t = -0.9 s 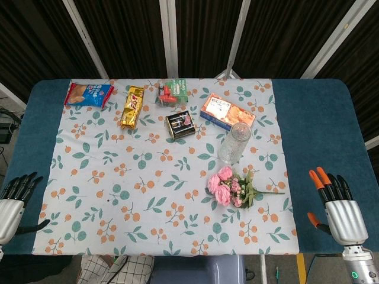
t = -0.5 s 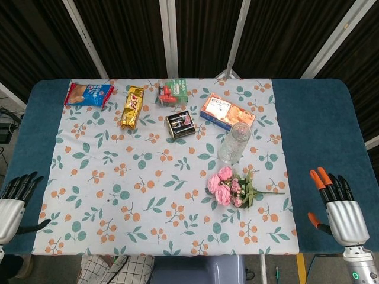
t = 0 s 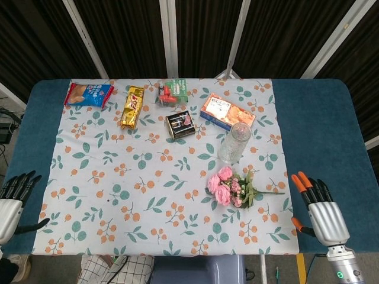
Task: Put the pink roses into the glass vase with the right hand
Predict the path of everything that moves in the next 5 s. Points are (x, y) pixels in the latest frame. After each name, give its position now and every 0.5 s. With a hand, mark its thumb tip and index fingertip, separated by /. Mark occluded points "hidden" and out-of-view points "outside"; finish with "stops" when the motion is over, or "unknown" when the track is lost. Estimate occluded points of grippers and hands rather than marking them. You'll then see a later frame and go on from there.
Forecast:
pink rose bouquet: (235, 188) (235, 188) (234, 187) (233, 191) (232, 190) (254, 158) (279, 114) (277, 87) (262, 84) (264, 94) (263, 111)
right robot hand: (293, 218)/(293, 175) (255, 212)/(250, 172) (237, 204)/(234, 165) (230, 202)/(230, 177) (227, 200)/(229, 180) (248, 173)/(256, 147) (265, 128)/(274, 109) (260, 98)/(270, 85) (247, 94)/(257, 82) (250, 102)/(259, 91) (250, 119)/(259, 106)

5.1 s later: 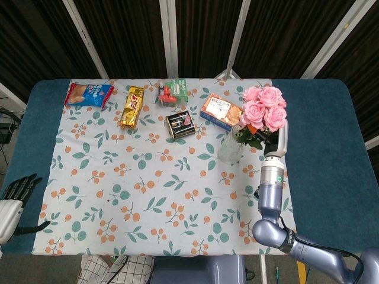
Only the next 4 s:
pink rose bouquet: (260, 117) (248, 115) (250, 118) (252, 119) (259, 125) (263, 128) (257, 128) stops
right robot hand: (248, 125)/(258, 111) (235, 124)/(245, 109) (234, 125)/(246, 106) (232, 132)/(248, 106) (241, 145)/(261, 116) (251, 160)/(272, 129) (249, 166)/(268, 131) (272, 176)/(281, 135) (316, 202)/(322, 159)

